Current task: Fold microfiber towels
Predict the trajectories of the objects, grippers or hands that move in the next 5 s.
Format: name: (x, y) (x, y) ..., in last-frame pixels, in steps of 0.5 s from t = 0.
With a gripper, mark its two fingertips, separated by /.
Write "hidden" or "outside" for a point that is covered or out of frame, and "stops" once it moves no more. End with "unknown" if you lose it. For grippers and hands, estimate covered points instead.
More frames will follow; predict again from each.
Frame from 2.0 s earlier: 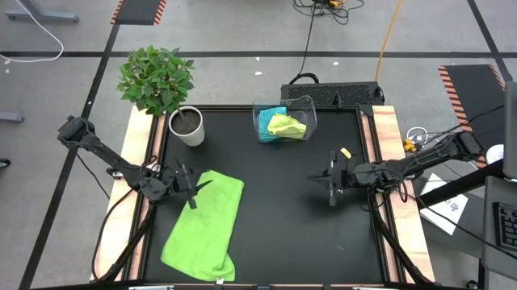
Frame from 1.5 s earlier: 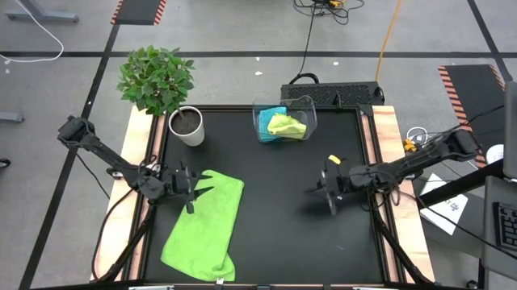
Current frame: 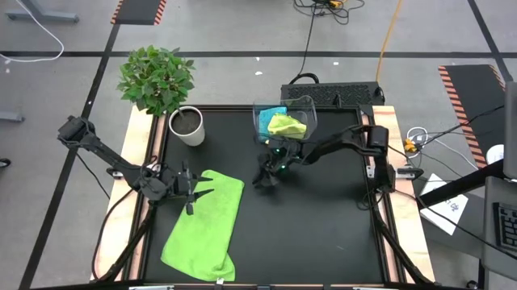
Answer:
green microfiber towel: (206, 227) (206, 227) (206, 227) (207, 225) (208, 223) (208, 222) (208, 222) (209, 223) (215, 222) (230, 213) (242, 204)
left gripper: (215, 189)/(213, 179) (215, 189)/(213, 179) (215, 189)/(213, 179) (215, 190)/(214, 180) (215, 192)/(214, 181) (215, 193)/(214, 182) (215, 193)/(214, 182) (217, 196)/(216, 186) (224, 206)/(224, 197) (236, 214)/(236, 204) (248, 210)/(247, 201)
right gripper: (252, 183)/(255, 187) (247, 178)/(250, 182) (245, 187)/(248, 190) (245, 183)/(248, 186) (245, 176)/(247, 179) (243, 173)/(246, 177) (240, 174)/(242, 182) (243, 179)/(244, 184) (254, 184)/(255, 185) (267, 180)/(268, 182) (274, 178)/(275, 181)

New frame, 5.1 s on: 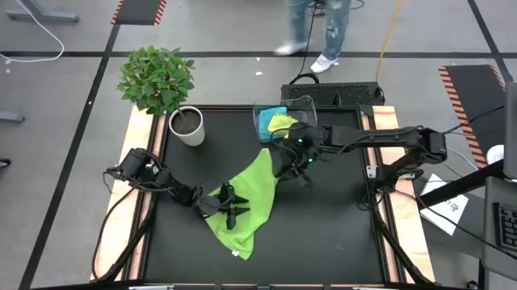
left gripper: (250, 209)/(250, 201) (251, 209)/(250, 200) (251, 208)/(250, 199) (254, 206)/(252, 197) (257, 208)/(255, 198) (249, 212)/(247, 203) (234, 217)/(234, 209) (227, 220)/(227, 212) (229, 228)/(229, 220) (232, 237)/(232, 228) (232, 237)/(233, 228)
right gripper: (275, 178)/(276, 180) (273, 202)/(274, 211) (260, 224)/(262, 234) (251, 232)/(254, 241) (249, 236)/(252, 241) (248, 237)/(250, 240) (244, 233)/(247, 238) (242, 233)/(244, 237) (255, 227)/(256, 229) (277, 212)/(278, 217) (286, 215)/(286, 224)

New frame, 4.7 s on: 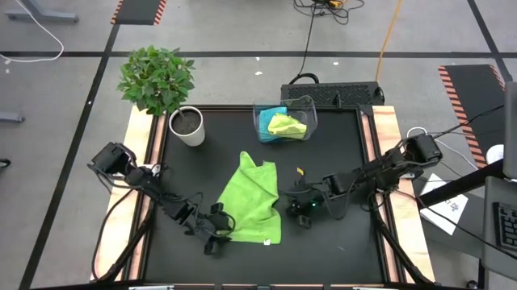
green microfiber towel: (252, 202) (252, 202) (252, 202) (252, 202) (252, 202) (249, 201) (249, 199) (250, 197) (253, 196) (261, 193) (272, 185)
left gripper: (232, 238)/(232, 230) (233, 236)/(233, 227) (236, 231)/(237, 222) (237, 232)/(237, 222) (236, 232)/(236, 223) (222, 234)/(222, 231) (222, 234)/(222, 232) (221, 234)/(221, 232) (226, 230)/(225, 228) (228, 211)/(228, 210) (225, 165)/(225, 164)
right gripper: (285, 205)/(286, 213) (286, 222)/(287, 232) (278, 235)/(281, 245) (274, 234)/(276, 244) (274, 239)/(275, 244) (268, 239)/(269, 241) (266, 227)/(267, 228) (263, 214)/(264, 216) (270, 211)/(271, 213) (286, 193)/(287, 195) (314, 161)/(314, 163)

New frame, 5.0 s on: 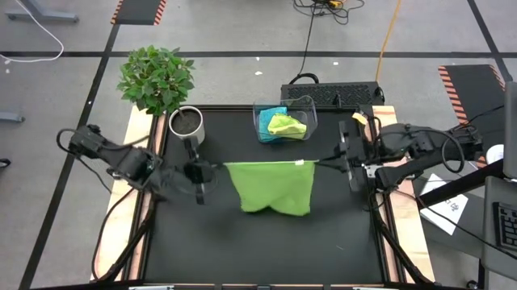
green microfiber towel: (272, 185) (269, 155) (263, 157) (255, 197) (256, 213) (253, 215) (250, 216) stops
left gripper: (225, 165)/(225, 164) (230, 127)/(230, 126) (225, 159)/(225, 158) (223, 211)/(223, 209) (225, 235)/(225, 234) (222, 238)/(221, 233) (217, 238)/(215, 229) (215, 227)/(214, 217) (216, 218)/(216, 208) stops
right gripper: (314, 161)/(314, 163) (311, 125)/(311, 126) (309, 156)/(309, 157) (307, 195)/(307, 197) (307, 209)/(308, 211) (303, 198)/(306, 200) (298, 183)/(302, 185) (290, 182)/(297, 183) (279, 182)/(284, 186) (273, 190)/(276, 197) (271, 198)/(272, 206)

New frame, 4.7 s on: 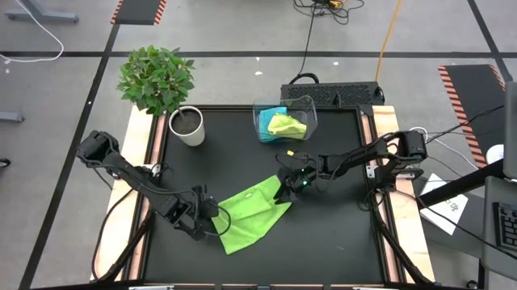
green microfiber towel: (249, 214) (249, 214) (249, 214) (250, 214) (252, 210) (253, 204) (255, 202) (256, 201) (259, 199) stops
left gripper: (217, 217)/(217, 207) (217, 217)/(217, 208) (217, 217)/(217, 209) (216, 216)/(216, 210) (216, 211)/(216, 209) (217, 208)/(217, 204) (220, 210)/(219, 204) (222, 213)/(221, 203) (226, 215)/(226, 204) (233, 216)/(233, 206) (237, 218)/(236, 208)
right gripper: (273, 197)/(275, 204) (270, 199)/(270, 207) (267, 200)/(265, 211) (266, 195)/(264, 203) (270, 186)/(271, 188) (275, 182)/(276, 184) (275, 179)/(276, 181) (276, 177)/(277, 179) (280, 173)/(281, 178) (285, 173)/(283, 182) (284, 179)/(280, 187)

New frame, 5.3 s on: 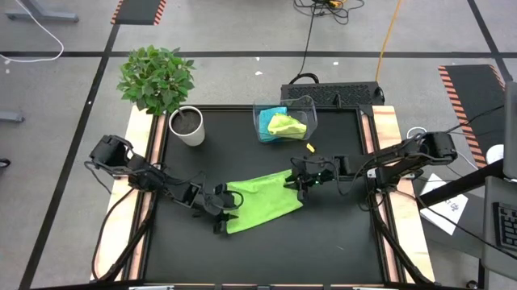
left gripper: (239, 217)/(238, 207) (239, 209)/(238, 200) (238, 205)/(238, 197) (238, 197)/(238, 188) stops
right gripper: (285, 179)/(283, 186) (285, 183)/(285, 189) (289, 198)/(290, 205) (282, 220)/(283, 226) (287, 216)/(288, 219) (291, 207)/(291, 211) (291, 197)/(291, 206) (284, 198)/(288, 206) (288, 199)/(292, 208) (290, 197)/(294, 208) (290, 195)/(291, 206)

